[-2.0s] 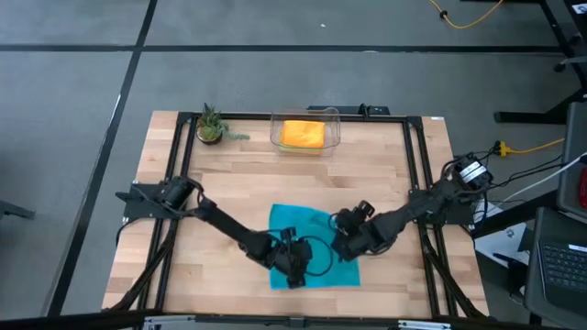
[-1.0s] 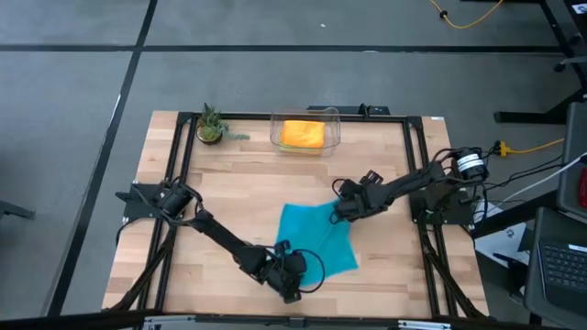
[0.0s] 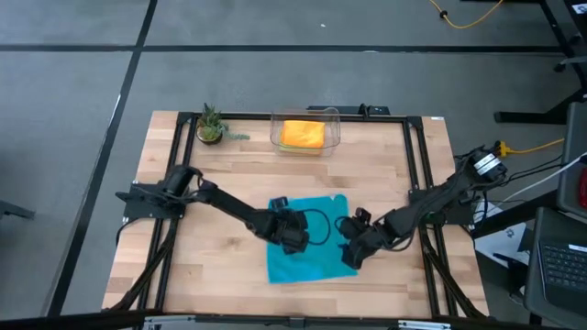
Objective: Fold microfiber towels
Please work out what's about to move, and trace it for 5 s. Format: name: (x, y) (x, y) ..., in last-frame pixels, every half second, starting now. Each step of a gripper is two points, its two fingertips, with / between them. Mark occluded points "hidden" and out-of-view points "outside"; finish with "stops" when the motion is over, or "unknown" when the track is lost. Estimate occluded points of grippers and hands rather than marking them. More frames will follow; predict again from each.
turquoise microfiber towel: (311, 238) (311, 238) (311, 238) (311, 238) (311, 238) (311, 238) (311, 238) (312, 241) (316, 254) (318, 255) (318, 247)
robot's left gripper: (294, 219)/(296, 226) (287, 212)/(290, 219) (286, 251)/(287, 260) (283, 280)/(284, 289) (283, 275)/(283, 290) (281, 275)/(281, 290) (280, 271)/(280, 285) (281, 276)/(281, 280) (282, 287)/(282, 287) (288, 286)/(288, 286) (284, 245)/(284, 245)
robot's right gripper: (338, 247)/(342, 232) (344, 252)/(349, 237) (346, 266)/(346, 249) (351, 287)/(347, 269) (351, 286)/(348, 269) (351, 285)/(348, 268) (352, 283)/(349, 266) (351, 277)/(351, 269) (353, 286)/(353, 285) (355, 277)/(355, 277) (352, 241)/(352, 241)

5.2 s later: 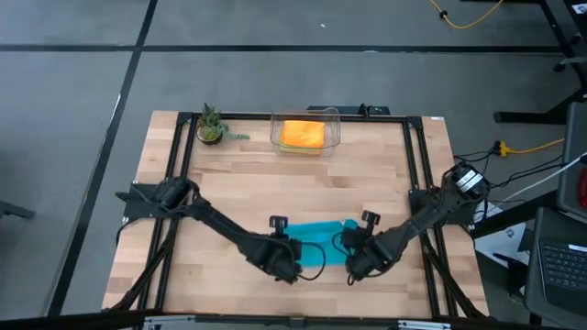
turquoise microfiber towel: (318, 244) (318, 243) (319, 242) (319, 242) (319, 242) (315, 244) (307, 248) (304, 247) (304, 245) stops
robot's left gripper: (287, 240)/(287, 240) (288, 237)/(288, 239) (285, 223)/(286, 230) (287, 252)/(288, 260) stops
robot's right gripper: (352, 235)/(352, 235) (352, 235)/(354, 230) (352, 223)/(356, 213) (340, 249)/(344, 240) (314, 243)/(318, 235) (309, 243)/(313, 235) (298, 253)/(295, 243) (300, 245)/(294, 237) (291, 232)/(290, 222) (300, 231)/(305, 223) (294, 232)/(299, 224)

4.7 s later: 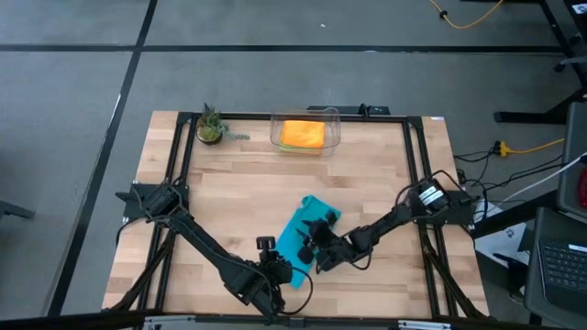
turquoise microfiber towel: (304, 242) (297, 244) (293, 243) (296, 240) (296, 239) (296, 239) (296, 239) (296, 239) (298, 242) (305, 247) (313, 257)
robot's left gripper: (284, 257)/(284, 264) (285, 254)/(286, 261) (285, 254)/(286, 261) (286, 259)/(287, 267) (289, 272)/(289, 283) (288, 280)/(285, 293) (286, 278)/(283, 290) (286, 274)/(284, 283) (285, 277)/(285, 278) (288, 282)/(288, 282) (295, 294)/(295, 294)
robot's right gripper: (296, 230)/(301, 222) (290, 238)/(293, 229) (283, 240)/(282, 231) (305, 246)/(303, 236) (326, 285)/(322, 274) (323, 292)/(316, 274) (322, 288)/(315, 271) (321, 285)/(315, 270) (320, 280)/(317, 272) (320, 278)/(320, 277) (330, 292)/(330, 291)

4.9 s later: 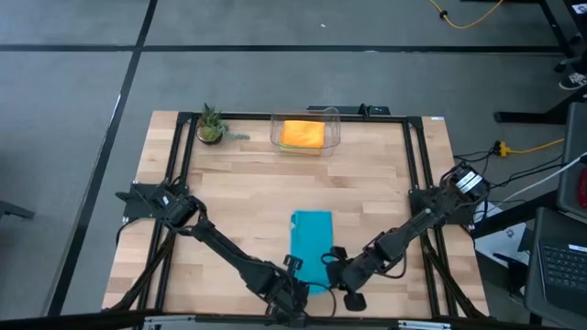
turquoise microfiber towel: (311, 252) (321, 279) (321, 272) (321, 266) (320, 262) stops
robot's left gripper: (293, 291)/(293, 291) (304, 311)/(304, 311) (304, 287)/(304, 287) (303, 267)/(303, 267) (302, 251)/(302, 251) (304, 249)/(304, 250) (309, 230)/(307, 237) (275, 228)/(273, 236) (272, 236)/(270, 244) (271, 228)/(271, 236) (298, 267)/(298, 276)
robot's right gripper: (328, 289)/(328, 288) (340, 314)/(340, 313) (334, 301)/(334, 300) (333, 260)/(333, 259) (334, 247)/(334, 246) (336, 248)/(337, 246) (338, 245)/(342, 234) (339, 252)/(343, 241) (338, 256)/(341, 245) (349, 266)/(351, 255) (346, 269)/(348, 259)

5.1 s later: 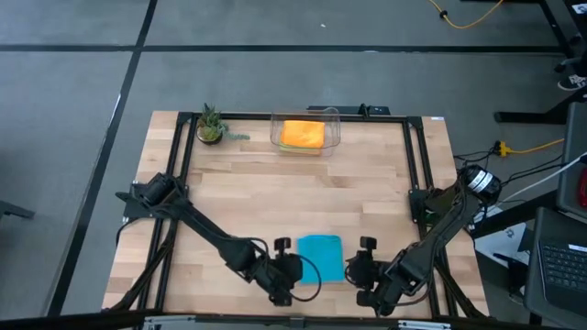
turquoise microfiber towel: (320, 258) (320, 258) (320, 258) (320, 258) (320, 258) (321, 260) (320, 262) (319, 264) (319, 277) (320, 297) (319, 298)
robot's left gripper: (302, 269)/(302, 277) (307, 276)/(305, 291) (308, 275)/(306, 289) (308, 272)/(306, 286) (304, 271)/(303, 285) (302, 272)/(302, 278) (303, 278)/(302, 278) (302, 285)/(302, 286) (305, 296)/(305, 296) (305, 313)/(305, 314) (306, 314)/(306, 315)
robot's right gripper: (346, 272)/(347, 261) (340, 290)/(337, 269) (339, 290)/(337, 271) (340, 289)/(338, 271) (340, 289)/(338, 271) (337, 287)/(336, 270) (335, 276)/(335, 275) (338, 282)/(338, 281) (340, 295)/(340, 294) (342, 314)/(342, 313) (340, 313)/(340, 312)

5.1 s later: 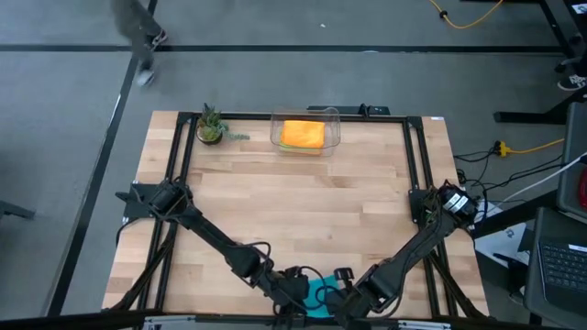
robot's left gripper: (306, 313)/(306, 314) (305, 320)/(305, 321) (302, 315)/(302, 316) (304, 310)/(304, 310) (303, 306)/(303, 306) (303, 300)/(303, 300) (300, 297)/(300, 299) (297, 295)/(297, 303) (304, 307)/(302, 316) (306, 301)/(304, 310) (305, 300)/(304, 308)
robot's right gripper: (340, 312)/(340, 311) (341, 323)/(340, 322) (338, 324)/(338, 323) outside (337, 316)/(337, 315) (335, 304)/(335, 303) (331, 289)/(331, 288) stops

